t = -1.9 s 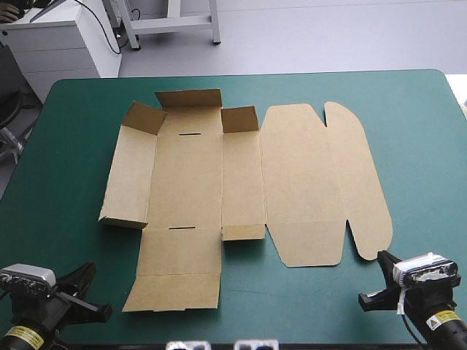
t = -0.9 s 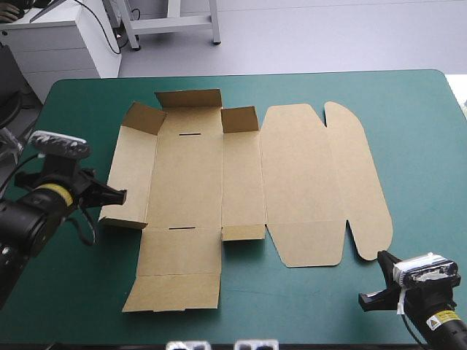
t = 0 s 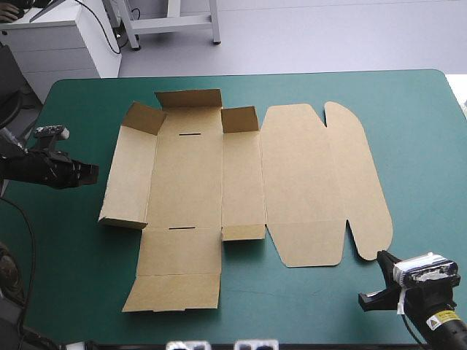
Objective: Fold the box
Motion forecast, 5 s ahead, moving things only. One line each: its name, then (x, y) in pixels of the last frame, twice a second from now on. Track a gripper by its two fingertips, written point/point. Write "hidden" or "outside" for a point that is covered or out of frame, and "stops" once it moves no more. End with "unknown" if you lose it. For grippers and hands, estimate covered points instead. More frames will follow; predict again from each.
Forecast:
brown cardboard box: (242, 192) (242, 192) (242, 192) (243, 192) (245, 190) (248, 187) (246, 199) (242, 210) (234, 219) (225, 228) (219, 235)
left gripper: (97, 168)/(96, 179) (121, 188)/(111, 193) (136, 187)/(124, 194) (141, 191)/(136, 194) (150, 173)/(147, 175) (161, 151)/(157, 154) (183, 133)/(181, 132) (199, 121)/(199, 117) (196, 133)/(196, 129) (193, 145)/(193, 141) (192, 154)/(192, 149)
right gripper: (378, 254)/(384, 251) (378, 254)/(384, 251) (378, 254)/(384, 251) (378, 254)/(384, 251) (378, 254)/(384, 251) (378, 254)/(384, 251) (378, 254)/(384, 251) (378, 248)/(383, 245) (377, 221)/(382, 218) (376, 195)/(381, 191) (368, 174)/(371, 170)

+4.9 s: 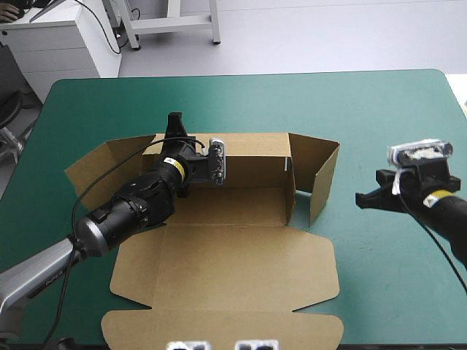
brown cardboard box: (219, 235) (218, 234) (218, 234) (216, 234) (215, 234) (216, 233) (219, 229) (222, 226) (222, 226) (223, 226) (226, 228)
left gripper: (191, 154)/(191, 149) (193, 154)/(193, 149) (194, 154)/(194, 149) (195, 153)/(195, 149) (195, 152)/(195, 148) (194, 150)/(194, 145) (192, 147)/(192, 142) (192, 146)/(192, 141) (192, 146)/(192, 141) (194, 156)/(192, 134) (204, 174)/(200, 136)
right gripper: (376, 175)/(379, 171) (344, 171)/(348, 168) (312, 168)/(316, 165) (296, 175)/(300, 172) (284, 185)/(288, 182) (275, 188)/(280, 184) (272, 177)/(283, 172) (270, 169)/(288, 163) (276, 168)/(287, 164) (279, 167)/(286, 165) (279, 167)/(286, 165)

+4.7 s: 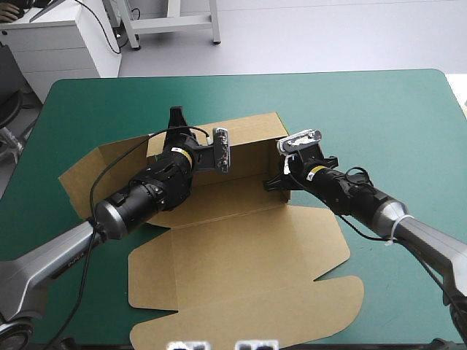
brown cardboard box: (223, 226) (227, 229) (227, 218) (240, 224) (262, 211) (280, 210) (273, 197) (275, 213) (275, 226) (273, 228) (276, 224)
left gripper: (196, 160)/(193, 131) (208, 180)/(203, 138) (203, 190)/(196, 150) (143, 127)/(114, 91) (60, 103)/(78, 106) (86, 153)/(94, 154) (86, 205)/(92, 207) (75, 221)/(81, 222) (69, 234)/(75, 235) (77, 236)/(83, 237) (83, 235)/(89, 236)
right gripper: (279, 167)/(286, 165) (279, 167)/(286, 165) (282, 155)/(288, 153) (289, 154)/(295, 152) (309, 137)/(316, 135) (318, 136)/(325, 134) (310, 128)/(316, 127) (312, 140)/(318, 139) (314, 155)/(322, 153) (313, 166)/(330, 161) (314, 147)/(335, 141)

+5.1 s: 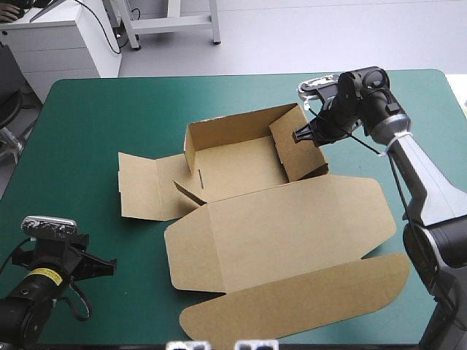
brown cardboard box: (276, 222) (277, 217) (282, 196) (290, 178) (299, 163) (297, 164) (292, 168) (287, 172) stops
left gripper: (83, 235)/(89, 236) (83, 233)/(89, 234) (83, 227)/(89, 227) (77, 202)/(83, 203) (63, 156)/(69, 156) (95, 143)/(100, 144) (136, 136)/(138, 139) (176, 129)/(176, 133) (182, 118)/(182, 122) (180, 109)/(180, 113) (181, 105)/(181, 109)
right gripper: (316, 146)/(336, 139) (317, 148)/(328, 144) (331, 127)/(339, 124) (347, 110)/(354, 107) (364, 97)/(372, 95) (358, 98)/(365, 96) (348, 101)/(355, 99) (338, 104)/(344, 102) (335, 104)/(342, 102) stops

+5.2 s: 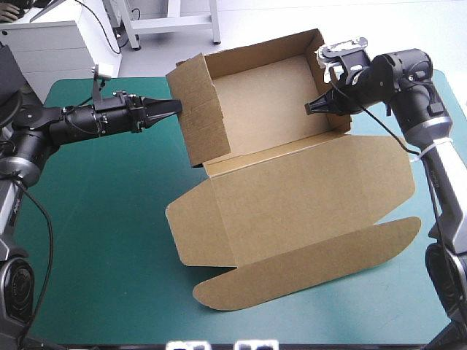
brown cardboard box: (286, 171) (289, 172) (287, 172) (284, 177) (282, 182) (286, 187) (291, 193) (290, 198) (285, 185) (266, 170) (256, 166)
left gripper: (182, 104)/(182, 109) (191, 107)/(191, 111) (190, 108)/(188, 113) (194, 111)/(189, 118) (198, 113)/(189, 122) (208, 114)/(197, 123) (218, 115)/(205, 124) (211, 126)/(197, 133) (202, 125)/(188, 131) (200, 112)/(186, 121) (190, 109)/(178, 117)
right gripper: (331, 105)/(338, 103) (332, 105)/(339, 103) (331, 105)/(338, 103) (323, 105)/(330, 103) (315, 106)/(322, 103) (313, 106)/(320, 104) (313, 107)/(319, 104) (307, 109)/(314, 106) (308, 101)/(315, 99) (305, 98)/(312, 96) (299, 99)/(305, 97)

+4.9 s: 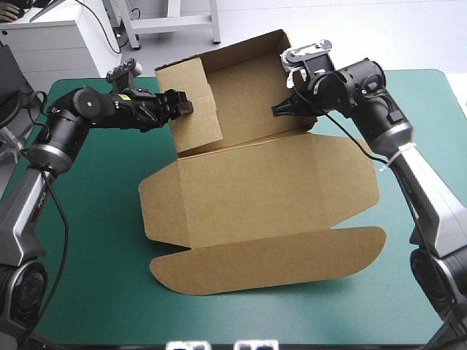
brown cardboard box: (256, 166) (256, 167) (242, 192) (237, 208) (236, 213) stops
left gripper: (193, 107)/(180, 117) (180, 118)/(172, 121) (170, 136)/(164, 138) (173, 148)/(166, 149) (182, 155)/(172, 156) (195, 161)/(171, 160) (188, 149)/(161, 147) (168, 106)/(146, 106) (102, 100)/(76, 98) (79, 193)/(72, 193) (79, 265)/(73, 263)
right gripper: (299, 98)/(306, 96) (296, 101)/(302, 99) (285, 125)/(292, 123) (285, 149)/(292, 147) (288, 159)/(296, 157) (283, 145)/(302, 140) (284, 135)/(306, 130) (293, 114)/(315, 109) (292, 121)/(313, 116) (288, 135)/(306, 130) (286, 149)/(298, 145)

